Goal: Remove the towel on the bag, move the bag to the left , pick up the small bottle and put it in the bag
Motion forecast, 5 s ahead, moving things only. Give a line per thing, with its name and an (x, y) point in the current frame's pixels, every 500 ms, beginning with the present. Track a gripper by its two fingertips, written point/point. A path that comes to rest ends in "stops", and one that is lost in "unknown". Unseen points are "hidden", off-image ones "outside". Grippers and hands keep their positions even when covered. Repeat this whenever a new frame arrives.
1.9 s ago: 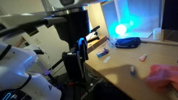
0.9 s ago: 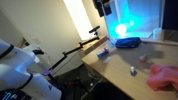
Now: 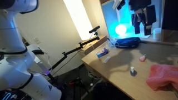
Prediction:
coral towel: (166, 77) (166, 77) (166, 77) (166, 77) (166, 77) (166, 77) (166, 77) (166, 77) (166, 77) (167, 74) (168, 62)
gripper: (148, 35)/(138, 34) (149, 38)/(139, 36) (160, 50)/(149, 46) outside/(170, 60) outside outside/(175, 71) (165, 73)/(162, 65) (166, 72)/(164, 63) (176, 75)/(176, 66) (176, 73)/(176, 67) (176, 67)/(176, 66)

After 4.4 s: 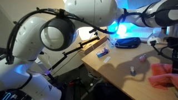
coral towel: (167, 76) (168, 64) (169, 52) (170, 39) (169, 33) (168, 31) (169, 27) (171, 22) (171, 21) stops
gripper: (176, 74)/(176, 67) (176, 68)/(176, 67) outside outside outside outside outside outside outside outside outside

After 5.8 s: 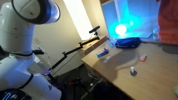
coral towel: (169, 20) (172, 19) (174, 17) (175, 17) (173, 27) (167, 51) (165, 57) stops

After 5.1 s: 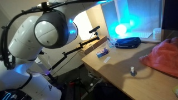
gripper: outside outside outside outside outside/(169, 75) outside/(168, 75) outside/(158, 66) outside/(166, 66) outside/(172, 68) outside/(177, 65) outside

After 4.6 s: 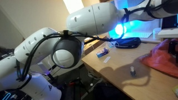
coral towel: (165, 57) (165, 57) (165, 57) (165, 57) (165, 57) (165, 57) (165, 57) (165, 57) (165, 57) (164, 57) (162, 52)
floral bag: (177, 91) (177, 91) (177, 91) (177, 91) (177, 90) (177, 88) (177, 88) (177, 90) (177, 91) (176, 87) (173, 78)
pink nail polish bottle: (143, 58) (143, 58) (143, 58) (143, 58) (143, 58) (143, 58) (143, 58) (143, 58) (143, 58) (142, 58) (139, 54)
gripper: outside outside outside/(174, 79) outside outside outside outside outside outside outside (170, 67)/(166, 68)

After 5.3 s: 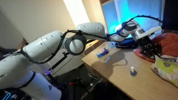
coral towel: (161, 48) (160, 46) (160, 46) (160, 46) (160, 46) (160, 46) (159, 46) (159, 46) (158, 46) (151, 45) (141, 44)
floral bag: (170, 71) (168, 69) (168, 70) (168, 70) (169, 70) (169, 70) (168, 70) (167, 70) (164, 68) (154, 63) (142, 58)
gripper: (161, 60)/(158, 61) (158, 58)/(156, 59) (158, 58)/(156, 59) (158, 59)/(156, 60) (159, 59)/(157, 60) (159, 59)/(157, 60) (156, 59)/(155, 61) (156, 59)/(154, 60) (153, 60)/(152, 61) (137, 58)/(137, 59) (122, 55)/(122, 55)

